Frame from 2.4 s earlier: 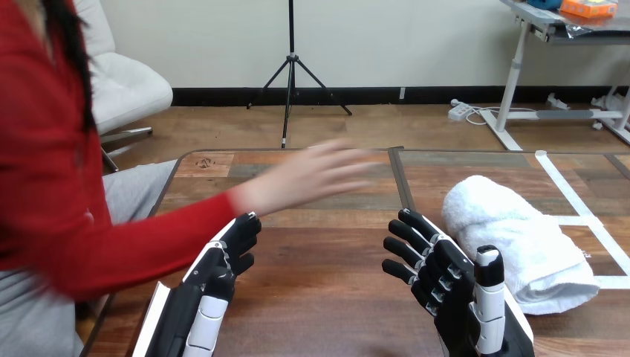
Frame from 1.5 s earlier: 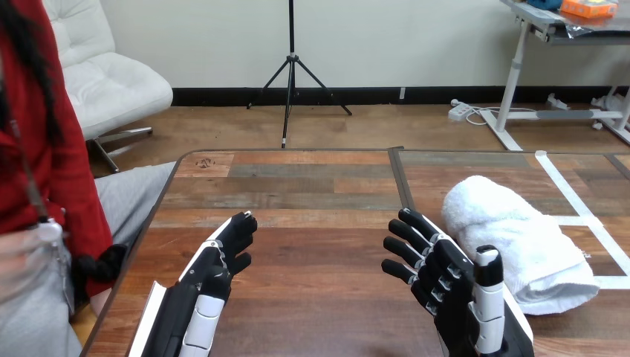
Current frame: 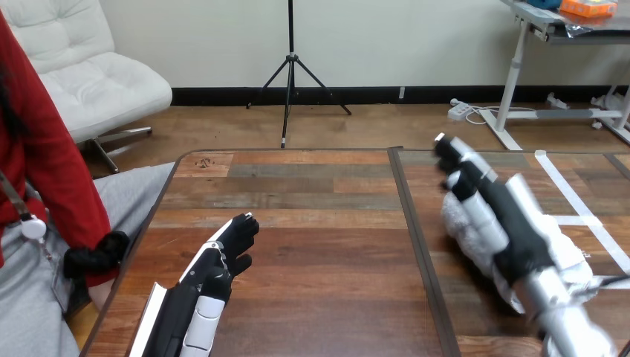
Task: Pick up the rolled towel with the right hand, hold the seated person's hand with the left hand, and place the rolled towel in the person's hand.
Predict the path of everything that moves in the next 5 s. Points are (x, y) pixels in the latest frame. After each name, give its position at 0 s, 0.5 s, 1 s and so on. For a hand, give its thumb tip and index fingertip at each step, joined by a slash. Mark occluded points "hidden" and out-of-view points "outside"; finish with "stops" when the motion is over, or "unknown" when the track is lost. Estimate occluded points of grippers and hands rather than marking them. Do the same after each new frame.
right robot hand: (449, 179)/(439, 137) (465, 156)/(473, 117) (481, 132)/(506, 96) (489, 127)/(532, 89) (486, 148)/(545, 102) (478, 179)/(542, 131) (471, 213)/(534, 164) (470, 232)/(533, 188) (469, 238)/(531, 196) (465, 249)/(523, 203) (464, 256)/(516, 205)
person's hand with ring: outside outside outside outside outside outside outside (125, 237)/(131, 247) (197, 226)/(208, 237) (259, 245)/(264, 255) (273, 253)/(274, 263)

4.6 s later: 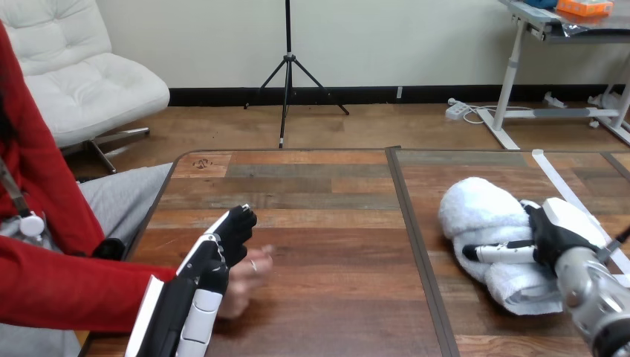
rolled white towel: (507, 247) (506, 247) (505, 247) (504, 246) (501, 243) (498, 241) (491, 237) (477, 231) (473, 217) (474, 206) (473, 205)
left robot hand: (218, 265)/(248, 206) (213, 263)/(244, 204) (208, 260)/(240, 202) (205, 258)/(237, 201) (204, 256)/(235, 199) (203, 254)/(233, 198) (208, 256)/(230, 199) (222, 261)/(227, 203) (235, 256)/(220, 188) (250, 251)/(219, 166) (265, 252)/(224, 151)
right robot hand: (464, 251)/(522, 204) (464, 257)/(514, 206) (465, 262)/(507, 207) (465, 263)/(503, 208) (462, 256)/(506, 208) (459, 249)/(508, 207) (452, 243)/(506, 206) (438, 237)/(497, 202) (436, 225)/(496, 187) (436, 216)/(499, 176) (435, 215)/(498, 175)
person's hand with ring: (270, 251)/(273, 260) (273, 254)/(274, 264) (277, 257)/(275, 268) stops

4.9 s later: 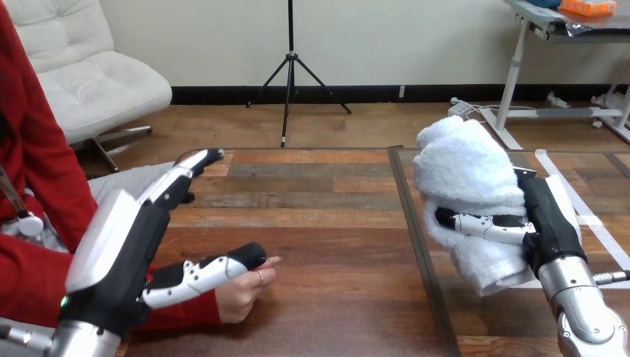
left robot hand: (264, 251)/(223, 153) (268, 253)/(227, 146) (260, 263)/(224, 161) (252, 278)/(223, 180) (244, 299)/(225, 204) (235, 320)/(226, 227) (227, 331)/(226, 243) (218, 328)/(223, 246) (209, 325)/(219, 249) (210, 319)/(215, 253) (211, 316)/(214, 257)
person's hand with ring: (280, 259)/(275, 270) (280, 259)/(275, 270) (280, 259)/(275, 270) (283, 262)/(277, 273) (288, 268)/(281, 280) (294, 274)/(285, 287) (300, 281)/(290, 293) (306, 287)/(295, 298) (312, 293)/(300, 303) (318, 295)/(307, 302) (318, 289)/(309, 297)

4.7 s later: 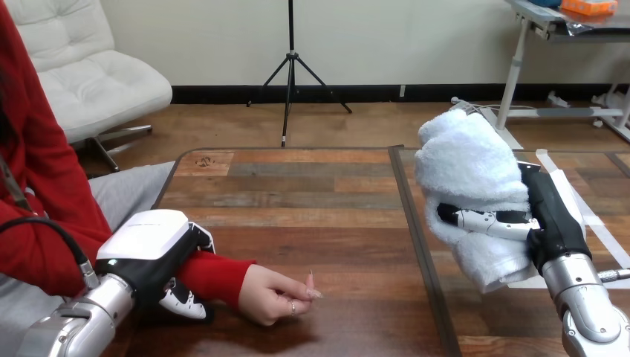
rolled white towel: (475, 200) (476, 200) (476, 199) (477, 199) (478, 199) (478, 198) (478, 198) (479, 196) (479, 192) (473, 189) (458, 189)
left robot hand: (211, 317)/(214, 255) (212, 316)/(215, 257) (213, 316)/(215, 259) (217, 315)/(220, 260) (221, 314)/(225, 261) (225, 314)/(229, 263) (225, 315)/(226, 265) (226, 316)/(225, 264) (228, 316)/(225, 263) (229, 313)/(224, 258) (229, 303)/(224, 248)
right robot hand: (438, 210)/(501, 169) (438, 210)/(501, 169) (439, 210)/(502, 169) (440, 210)/(503, 168) (440, 209)/(503, 168) (441, 209)/(504, 168) (441, 209)/(504, 168) (441, 207)/(504, 166) (441, 205)/(505, 163) (435, 203)/(499, 161) (419, 203)/(485, 161)
person's hand with ring: (320, 295)/(310, 302) (317, 285)/(308, 295) (315, 276)/(306, 287) (315, 276)/(307, 288) (317, 278)/(308, 289) (318, 281)/(309, 292) (318, 284)/(309, 295) (316, 282)/(307, 293) (314, 276)/(305, 287) (313, 269)/(305, 279) (314, 259)/(311, 267)

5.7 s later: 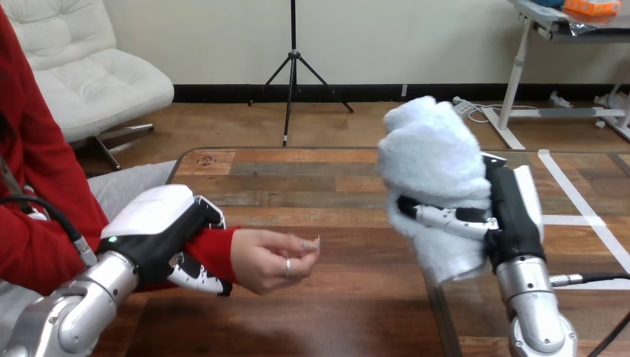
rolled white towel: (437, 188) (424, 193) (410, 198) (397, 202) (377, 212) (357, 210) (340, 204) (336, 197) (333, 194) stops
left robot hand: (230, 290)/(223, 233) (234, 285)/(228, 225) (238, 279)/(232, 217) (242, 274)/(236, 209) (245, 273)/(239, 206) (248, 269)/(239, 199) (249, 263)/(239, 191) (248, 259)/(240, 186) (250, 259)/(242, 186) stops
right robot hand: (398, 203)/(466, 160) (385, 207)/(451, 163) (373, 212)/(436, 166) (360, 216)/(421, 170) (344, 236)/(400, 177) (331, 236)/(380, 174) (321, 231)/(364, 168) (316, 226)/(361, 163) (312, 224)/(358, 160) stops
person's hand with ring: (317, 245)/(319, 250) (316, 226)/(329, 242) (316, 207)/(339, 234) (315, 188)/(348, 226) (304, 167)/(357, 202) (296, 157)/(358, 183) (291, 150)/(357, 168) (287, 142)/(350, 160) (285, 139)/(340, 159) (284, 141)/(334, 159) (283, 141)/(330, 157)

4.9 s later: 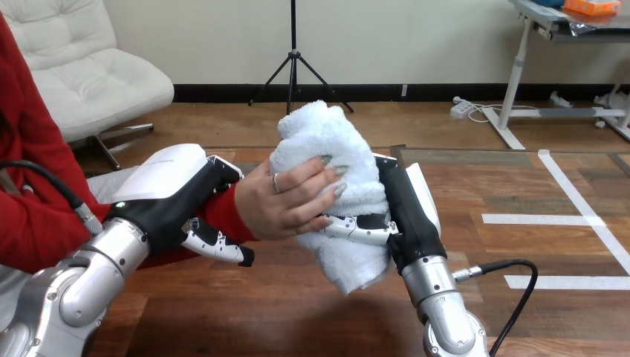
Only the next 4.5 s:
rolled white towel: (331, 195) (330, 199) (328, 204) (328, 207) (330, 205) (330, 207) (329, 213) (325, 224) (318, 222) (309, 218)
left robot hand: (253, 258)/(243, 184) (254, 258)/(245, 182) (255, 256)/(246, 180) (254, 255)/(248, 177) (258, 251)/(254, 174) (270, 246)/(260, 171) (282, 231)/(260, 161) (269, 206)/(244, 128) (235, 208)/(214, 121) (199, 218)/(184, 124)
right robot hand: (309, 224)/(355, 160) (304, 225)/(355, 165) (307, 227)/(353, 174) (328, 212)/(354, 179) (355, 199)/(358, 180) (381, 200)/(365, 182) (406, 202)/(375, 180) (441, 191)/(401, 162) (471, 197)/(425, 158) (500, 208)/(448, 159)
person's hand with ring: (283, 141)/(331, 158) (283, 141)/(329, 154) (285, 142)/(328, 154) (287, 143)/(329, 153) (289, 142)/(332, 151) (290, 145)/(333, 155) (295, 152)/(333, 171) (297, 162)/(333, 188) (289, 161)/(322, 183) (277, 157)/(307, 173)

